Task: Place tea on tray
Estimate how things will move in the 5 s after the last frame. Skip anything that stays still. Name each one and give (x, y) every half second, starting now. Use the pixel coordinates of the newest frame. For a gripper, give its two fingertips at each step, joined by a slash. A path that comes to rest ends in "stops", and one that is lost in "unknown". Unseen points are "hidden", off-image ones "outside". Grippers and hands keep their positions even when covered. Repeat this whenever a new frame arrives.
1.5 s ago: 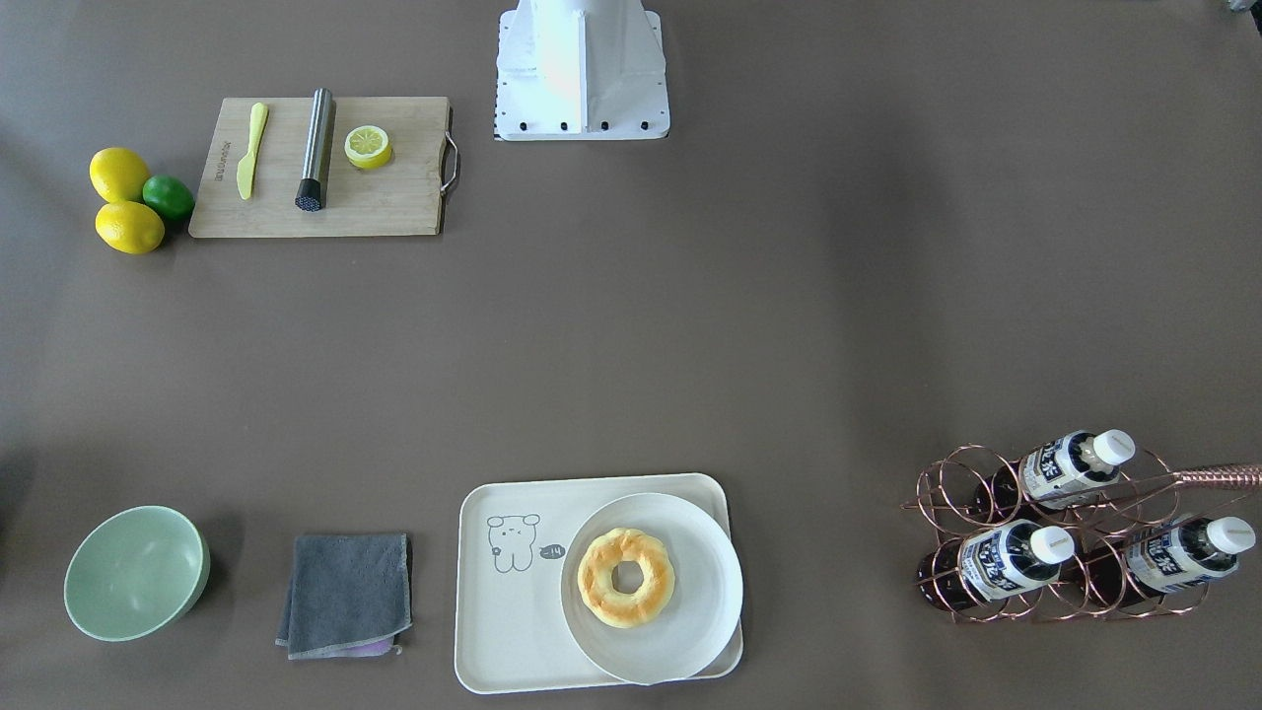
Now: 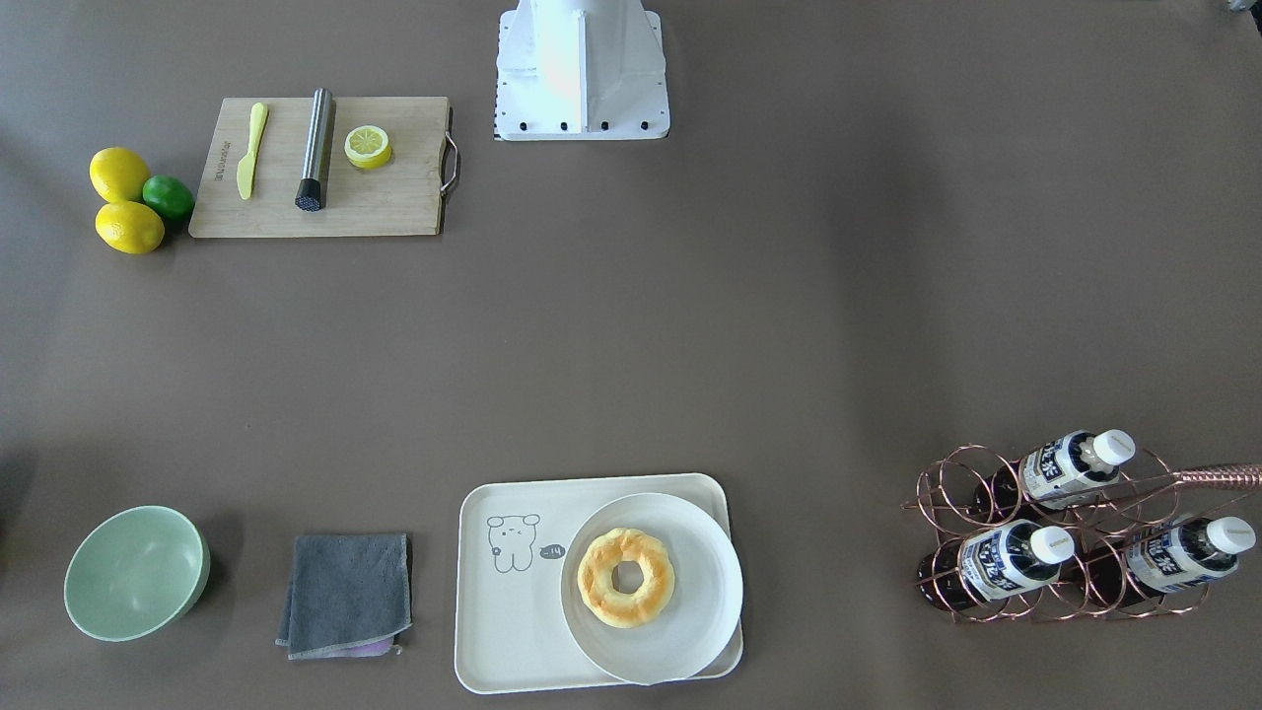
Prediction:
right gripper: outside outside outside outside outside outside (1173, 286)/(1259, 319) (1123, 330)/(1228, 360) (1087, 386)/(1190, 404) (1075, 421)/(1169, 434) (1076, 446)/(1158, 458)

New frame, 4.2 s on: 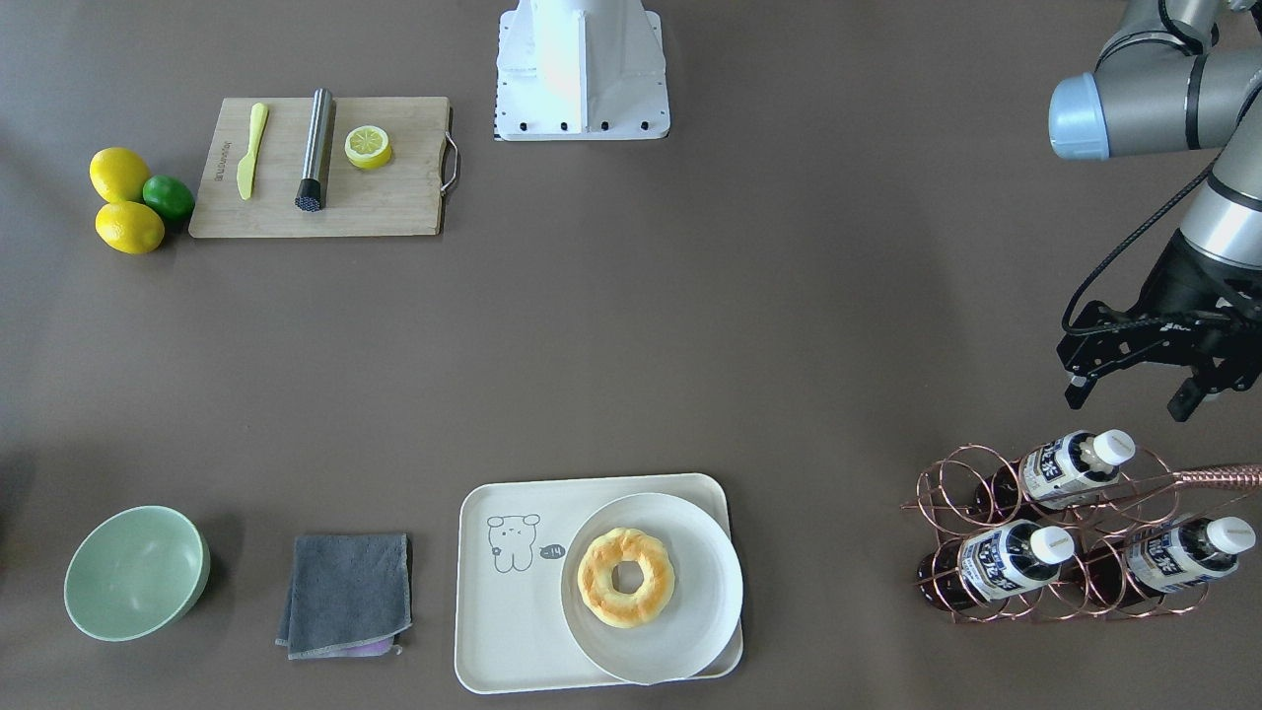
tea bottle with white cap: (1053, 473) (1053, 473) (1053, 473) (1053, 473) (1057, 472) (1075, 464) (1110, 451) (1175, 428) (1176, 372) (1069, 313) (904, 302)
right gripper: (1075, 404)/(1177, 418) (1076, 429)/(1166, 442) (1077, 452)/(1155, 463) (1082, 452)/(1151, 462) (1093, 450)/(1152, 459) (1122, 443)/(1168, 451) (1140, 438)/(1179, 446) outside outside (1134, 263)/(1173, 270) (943, 255)/(981, 260)

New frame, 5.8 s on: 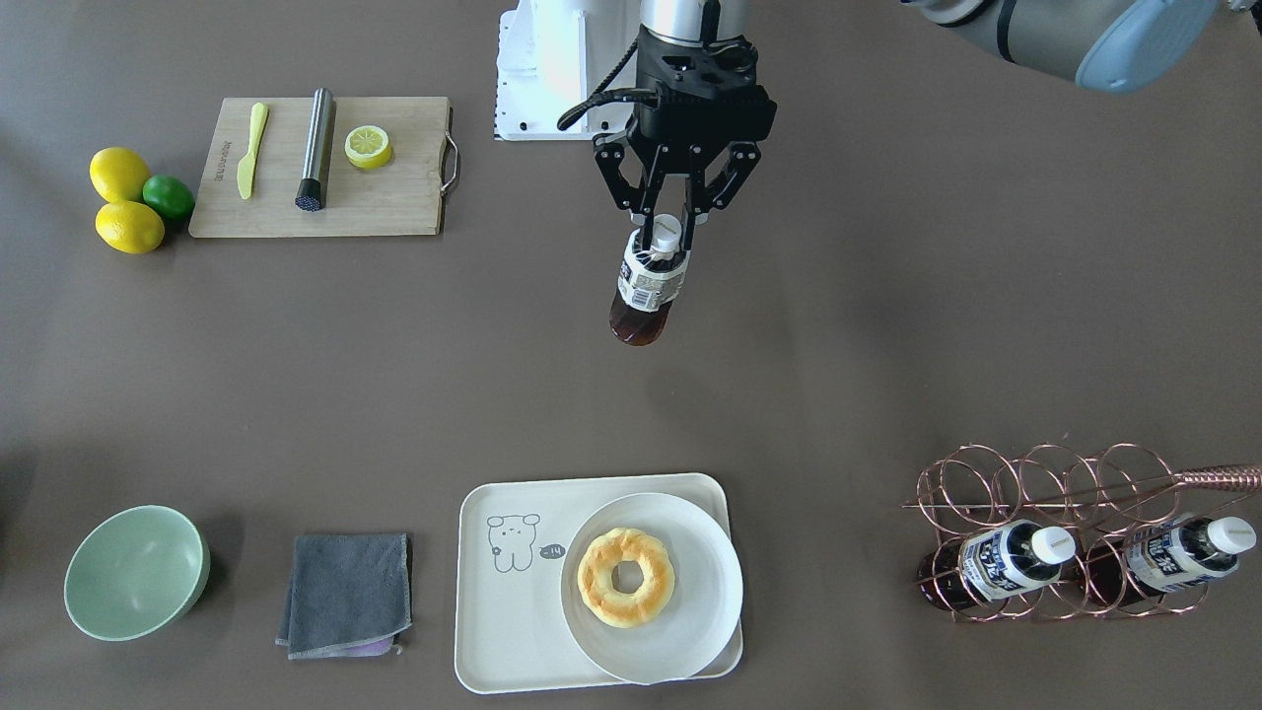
tea bottle with white cap: (649, 284) (627, 283) (605, 282) (595, 282) stops
left gripper: outside outside outside outside outside outside outside outside (62, 327)/(161, 331) (227, 277)/(325, 282) (392, 228)/(489, 234)
right gripper: (647, 243)/(684, 245) (620, 245)/(657, 246) (593, 247)/(629, 248) (581, 248)/(618, 248) (562, 240)/(636, 241) (619, 265)/(714, 267) (773, 335)/(870, 337) (936, 344)/(1033, 340) (1067, 341)/(1163, 331) outside outside

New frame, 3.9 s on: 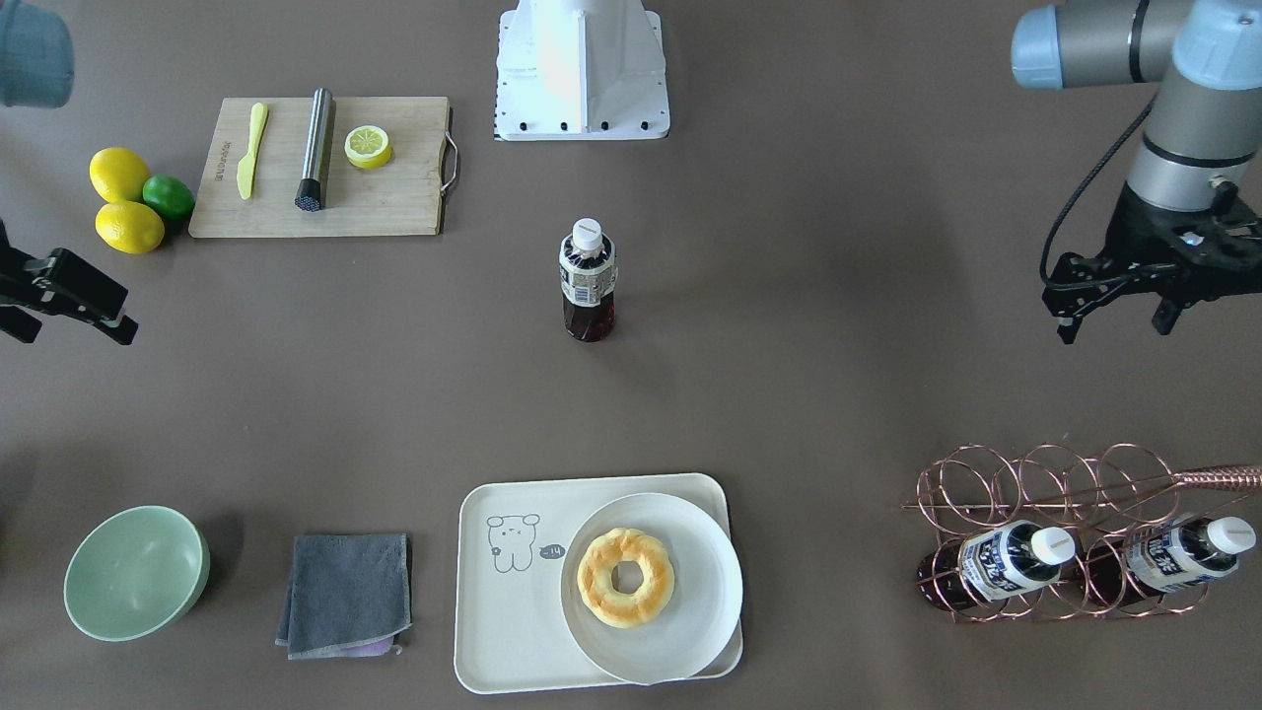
tea bottle with white cap: (588, 282) (588, 282) (588, 282) (588, 282) (588, 282) (588, 282) (587, 282) (585, 283) (567, 327) (531, 417) (496, 507)
left gripper: (28, 337)/(126, 341) (192, 288)/(290, 293) (357, 238)/(454, 244) (515, 192)/(612, 198) (528, 212)/(617, 218) (540, 232)/(622, 238) (551, 245)/(620, 250) (558, 247)/(605, 250) (542, 296)/(578, 298) (501, 397)/(537, 396) (459, 498)/(497, 495)

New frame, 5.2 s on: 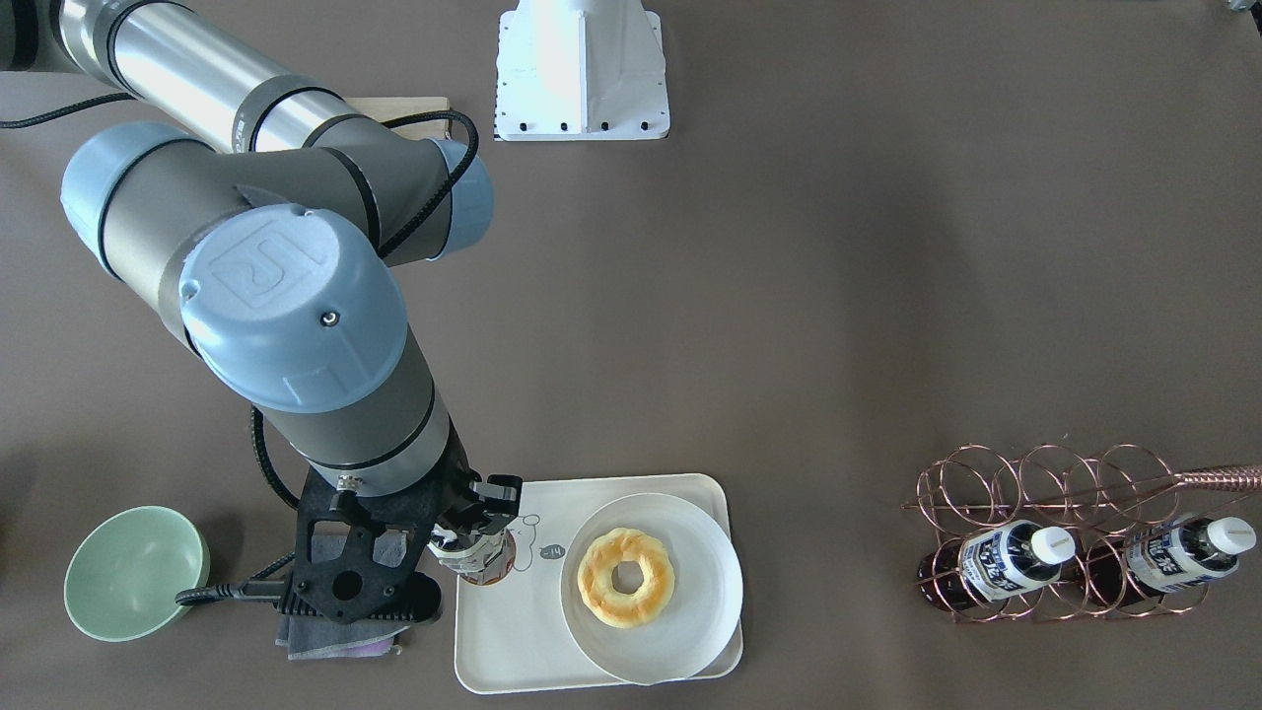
tea bottle with white cap: (479, 550) (494, 572) stops
left gripper: (440, 546)/(477, 542) (458, 568)/(495, 564) (452, 571)/(512, 566) (444, 573)/(528, 566) (401, 506)/(498, 501) (357, 430)/(455, 428) outside outside outside outside outside

